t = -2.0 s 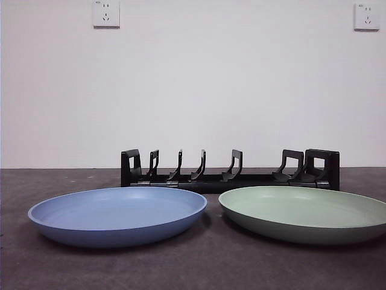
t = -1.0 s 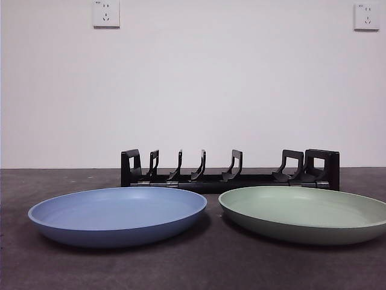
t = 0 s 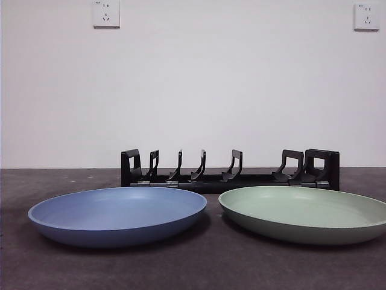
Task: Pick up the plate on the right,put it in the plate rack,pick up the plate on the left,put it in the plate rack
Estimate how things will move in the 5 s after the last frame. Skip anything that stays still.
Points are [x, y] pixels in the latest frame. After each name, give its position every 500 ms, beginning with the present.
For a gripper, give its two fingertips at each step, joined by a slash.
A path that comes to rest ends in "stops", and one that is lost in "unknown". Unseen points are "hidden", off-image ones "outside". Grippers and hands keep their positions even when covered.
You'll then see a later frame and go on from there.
green plate: [308, 215] [308, 215] [308, 215] [308, 215] [308, 215] [307, 215] [303, 207] [291, 144] [271, 56] [243, 34] [240, 29]
left gripper: outside outside outside outside outside outside outside outside outside [158, 49]/[184, 12] [165, 35]/[179, 16]
right gripper: outside outside outside [349, 147]/[385, 153] [347, 197]/[385, 203] [363, 209]/[384, 212] [366, 198]/[377, 200] [356, 136]/[365, 138] [338, 56]/[346, 60] [311, 41]/[319, 46] [307, 42]/[313, 47]

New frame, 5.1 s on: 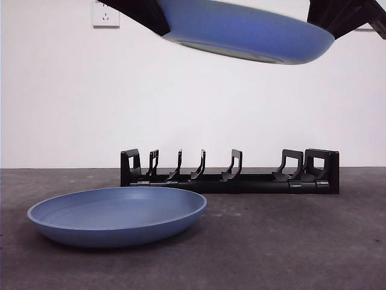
green plate: [240, 29] [232, 27] [217, 27] [205, 19] [187, 47] [176, 95] [173, 131] [174, 138] stops
left gripper: [166, 33]/[178, 17] [172, 34]/[176, 27] [174, 33]/[177, 28] outside [193, 30]/[188, 28] [185, 77]/[181, 75] [184, 114]/[180, 112] [180, 122]/[182, 119] [160, 83]/[178, 76] [134, 17]/[153, 4] outside
right gripper: [306, 42]/[313, 47] [298, 37]/[307, 48] [286, 16]/[302, 51] outside outside outside outside outside outside outside [218, 89]/[254, 116]

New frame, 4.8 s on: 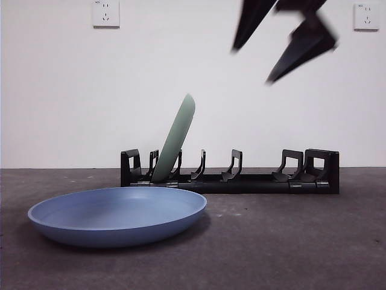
blue plate: [118, 217] [118, 217] [118, 217] [115, 217] [129, 177] [179, 78] [209, 31] [213, 26] [220, 30] [238, 19] [235, 60]
left gripper: outside outside outside outside [6, 3]/[55, 8] [66, 35]/[116, 15] [125, 57]/[147, 23] [140, 52]/[147, 36] [174, 34]/[177, 27] outside [251, 48]/[245, 45]
right gripper: [234, 51]/[268, 83] [198, 137]/[237, 156] [177, 195]/[213, 205] [181, 205]/[199, 209] [201, 169]/[208, 169] [247, 72]/[254, 73] [276, 30]/[283, 33] [282, 26]/[289, 37] outside outside outside

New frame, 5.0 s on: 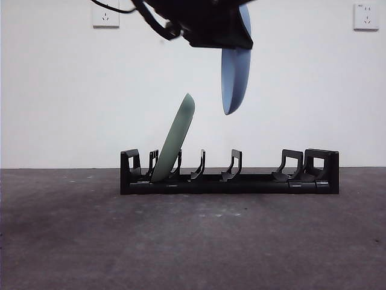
blue plate: [236, 58] [228, 99] [222, 128] [225, 137] [232, 143] stops
left gripper: [252, 46]/[245, 43] [243, 91]/[238, 89] [236, 126]/[231, 122] [234, 136]/[233, 129] [238, 134]/[240, 122] [198, 71]/[207, 62] outside outside outside outside outside

